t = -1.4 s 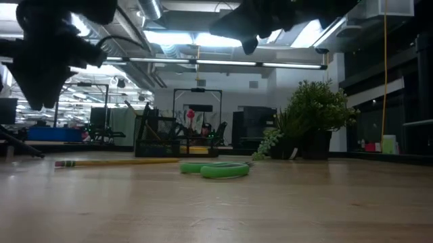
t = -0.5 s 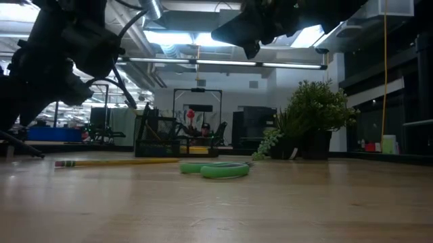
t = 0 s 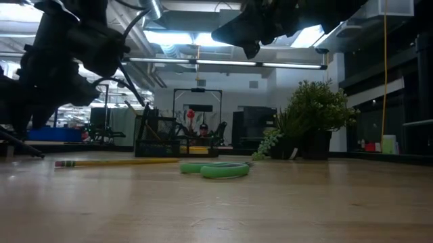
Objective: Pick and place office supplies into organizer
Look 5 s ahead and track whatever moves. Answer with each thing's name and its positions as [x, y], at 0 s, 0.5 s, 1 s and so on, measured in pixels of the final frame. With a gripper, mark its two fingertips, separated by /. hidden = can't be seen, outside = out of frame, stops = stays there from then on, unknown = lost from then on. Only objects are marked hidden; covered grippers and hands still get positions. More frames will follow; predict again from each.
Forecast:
black pen: [16, 142] [16, 142] [16, 142] [16, 142] [16, 142] [14, 142] [30, 140] [64, 119] [112, 79] [154, 29] [170, 23]
robot's left gripper: [34, 129]/[17, 132] [34, 131]/[19, 134] [33, 132]/[18, 134] [26, 137]/[10, 140] [25, 144]/[10, 148] [19, 147]/[10, 149] [23, 145]/[21, 145] [69, 126]/[68, 126] [126, 70]/[126, 70] [169, 5]/[169, 5] [176, 5]/[176, 4]
robot's right gripper: [212, 36]/[212, 38] [212, 36]/[212, 38] [212, 36]/[212, 38] [212, 36]/[212, 38] [211, 30]/[211, 31] [211, 28]/[211, 29] stops

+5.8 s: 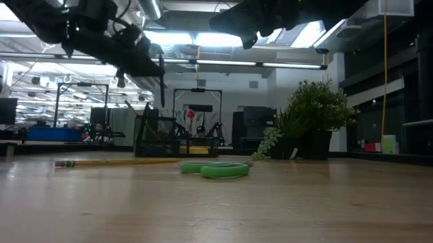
black pen: [162, 81] [164, 96] [165, 112] [160, 118] [152, 123] [146, 127] stops
robot's left gripper: [163, 74]/[163, 73] [164, 89]/[165, 89] [167, 103]/[168, 103] [166, 97]/[171, 95] [162, 78]/[164, 75] [142, 74]/[143, 71] [111, 74]/[108, 70] [85, 119]/[80, 120] [109, 127]/[110, 128] [105, 151]/[106, 152] [106, 165]/[106, 169]
robot's right gripper: [210, 24]/[210, 25] [210, 24]/[210, 25] [211, 26]/[211, 28] [211, 27]/[211, 28] [212, 28]/[211, 30] [219, 26]/[218, 28] [235, 24]/[235, 24] [234, 26]/[233, 28] stops

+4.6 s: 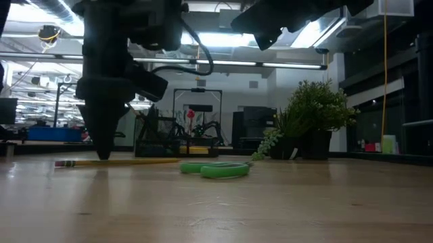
yellow pencil: [117, 162] [117, 162] [117, 162] [117, 162] [119, 162] [121, 163] [123, 158] [128, 142] [137, 110] [138, 82] [124, 73]
robot's left gripper: [105, 155]/[105, 157] [107, 166]/[107, 169] [107, 168]/[108, 171] [106, 168]/[107, 170] [106, 169]/[106, 170] [105, 169]/[105, 170] [106, 166]/[106, 166] [111, 147]/[111, 148] [123, 113]/[123, 112] [137, 82]/[138, 81] [111, 72]/[112, 72]
robot's right gripper: [234, 25]/[233, 27] [234, 25]/[233, 27] [234, 25]/[233, 27] [234, 25]/[233, 27] [234, 25]/[233, 27] [234, 25]/[233, 27] [234, 25]/[233, 27] [234, 25]/[233, 27] [234, 26]/[233, 28] [234, 27]/[233, 29] [229, 41]/[229, 42]

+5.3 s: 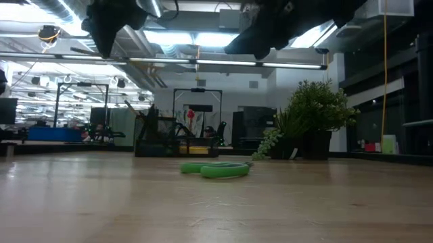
yellow pencil: [116, 59] [138, 82] [143, 91] [143, 81] [143, 73] [134, 80] [119, 92] [114, 95] [125, 87] [139, 69] [151, 48]
robot's left gripper: [105, 59]/[105, 59] [129, 80]/[129, 79] [132, 89]/[132, 89] [132, 84]/[133, 84] [131, 70]/[131, 69] [122, 80]/[123, 79] [112, 87]/[113, 87] [100, 94]/[100, 93] [111, 87]/[112, 86] [124, 77]/[124, 76] [143, 57]/[143, 56]
robot's right gripper: [226, 50]/[225, 51] [225, 59]/[224, 60] [227, 62]/[226, 63] [227, 63]/[227, 64] [226, 66]/[226, 67] [226, 65]/[225, 66] [226, 65]/[225, 66] [226, 65]/[225, 66] [226, 65]/[225, 66] [225, 66]/[225, 67] [204, 35]/[204, 36]

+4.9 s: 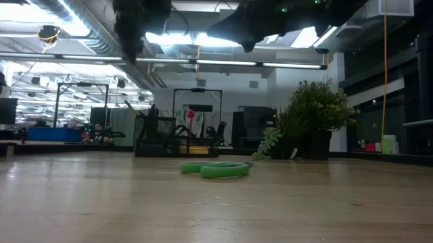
yellow pencil: [147, 51] [166, 38] [166, 40] [162, 42] [159, 44] [158, 44] [164, 47] [172, 53] [181, 59] [176, 54] [170, 48]
robot's left gripper: [131, 64]/[131, 63] [155, 43]/[155, 42] [158, 44]/[158, 43] [150, 47]/[150, 45] [147, 47]/[147, 46] [146, 47]/[146, 46] [146, 47]/[146, 46] [147, 47]/[146, 46] [148, 42]/[148, 39] [161, 12]/[160, 9] outside
robot's right gripper: [207, 33]/[207, 34] [196, 32]/[196, 33] [189, 37]/[189, 37] [179, 52]/[179, 50] [164, 40]/[163, 36] [171, 51]/[168, 40] [171, 51]/[168, 42] [171, 48]/[171, 47] [178, 56]/[177, 54] [186, 64]/[186, 63] [162, 40]/[162, 40]

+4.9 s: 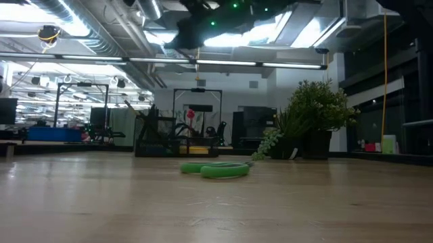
yellow pencil: [170, 49] [170, 45] [170, 51] [175, 20] stops
robot's left gripper: outside outside outside [166, 3]/[166, 2] [169, 12]/[169, 10] [175, 8]/[174, 3] [161, 8]/[161, 2] [169, 17]/[168, 10] [173, 15]/[171, 8] [173, 6]/outside [177, 2]/outside
robot's right gripper: [165, 47]/[166, 47] [166, 43]/[166, 43] [165, 42]/[166, 43] [175, 14]/[175, 15] [172, 14]/[172, 15] [171, 13]/[171, 14] [171, 13]/[171, 14] [171, 13]/[171, 14] [171, 13]/[171, 14] [169, 15]/[169, 16] [168, 17]/[168, 18]

